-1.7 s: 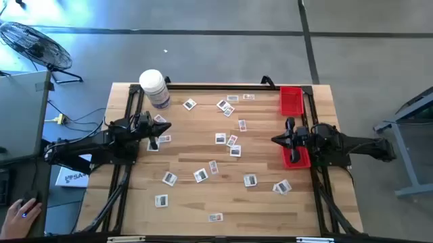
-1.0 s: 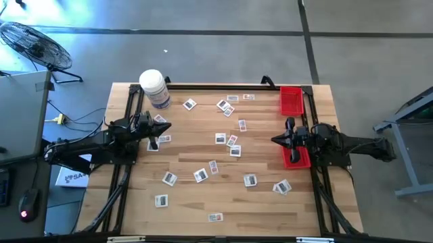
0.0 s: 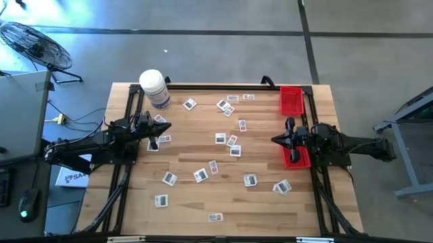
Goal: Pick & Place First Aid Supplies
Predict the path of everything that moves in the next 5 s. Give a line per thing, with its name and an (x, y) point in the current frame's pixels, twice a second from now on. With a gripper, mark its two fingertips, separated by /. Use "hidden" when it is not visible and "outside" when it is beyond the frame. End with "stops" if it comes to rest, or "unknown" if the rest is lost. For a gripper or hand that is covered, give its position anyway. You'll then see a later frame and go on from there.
robot's right gripper: (271, 140)/(271, 139) (271, 140)/(271, 139) (272, 135)/(272, 134) (277, 118)/(277, 117) (267, 130)/(267, 129) (251, 165)/(251, 163) (246, 177)/(245, 173) (244, 178)/(243, 174) (245, 176)/(245, 175) (242, 174)/(242, 174) (249, 169)/(249, 169)

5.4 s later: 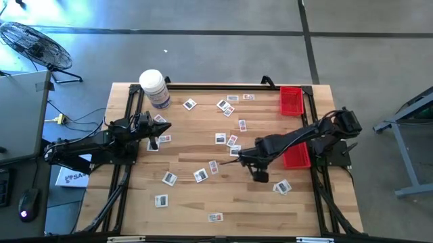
robot's right gripper: (258, 163)/(258, 163) (285, 143)/(285, 143) (292, 147)/(292, 147) (291, 145)/(293, 144) (278, 159)/(279, 158) (279, 195)/(280, 194) (281, 195)/(283, 192) stops

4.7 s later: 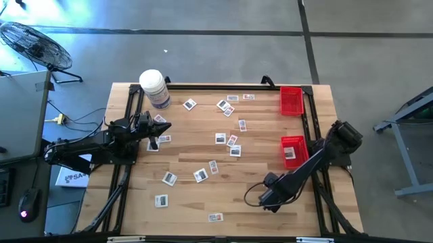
robot's right gripper: (283, 193)/(283, 193) (283, 195)/(284, 194) (283, 196)/(285, 192) (283, 192)/(284, 189) (283, 190)/(285, 188) (282, 191)/(284, 188) (284, 192)/(286, 189) (287, 190)/(287, 190) (281, 191)/(281, 191) (273, 187)/(273, 187) (273, 197)/(273, 194)

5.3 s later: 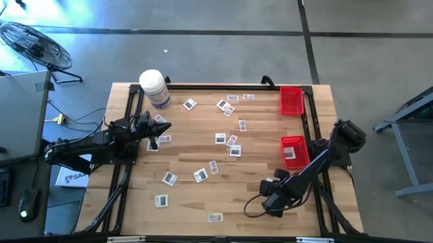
white square first aid packet: (271, 184) (271, 184) hidden hidden hidden hidden hidden hidden hidden (290, 153) (290, 153)
robot's right gripper: (272, 196)/(273, 192) (272, 194)/(273, 189) (272, 190)/(272, 189) (272, 189)/(272, 189) (287, 159)/(287, 159) (288, 157)/(288, 157) (289, 154)/(291, 153) (250, 157)/(251, 155) (240, 159)/(240, 154) (238, 160)/(238, 154) (237, 158)/(236, 154)

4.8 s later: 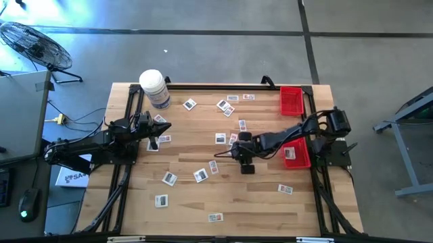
robot's right gripper: (237, 159)/(237, 154) (233, 159)/(233, 155) (233, 159)/(232, 155) (233, 156)/(233, 152) (232, 152)/(232, 152) (230, 153)/(230, 153) (229, 154)/(230, 150) (233, 153)/(233, 150) (232, 151)/(232, 150) (236, 144)/(236, 144) (256, 141)/(256, 141)

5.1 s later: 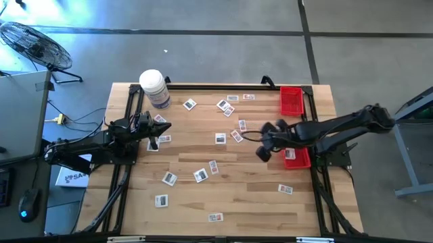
robot's right gripper: (261, 141)/(261, 141) (287, 147)/(287, 147) (287, 148)/(287, 148) (287, 150)/(288, 150) (267, 139)/(269, 137) (241, 125)/(242, 123) (234, 132)/(234, 130) (207, 149)/(207, 144) (212, 146)/(213, 140) (214, 146)/(214, 142) (213, 142)/(214, 137)

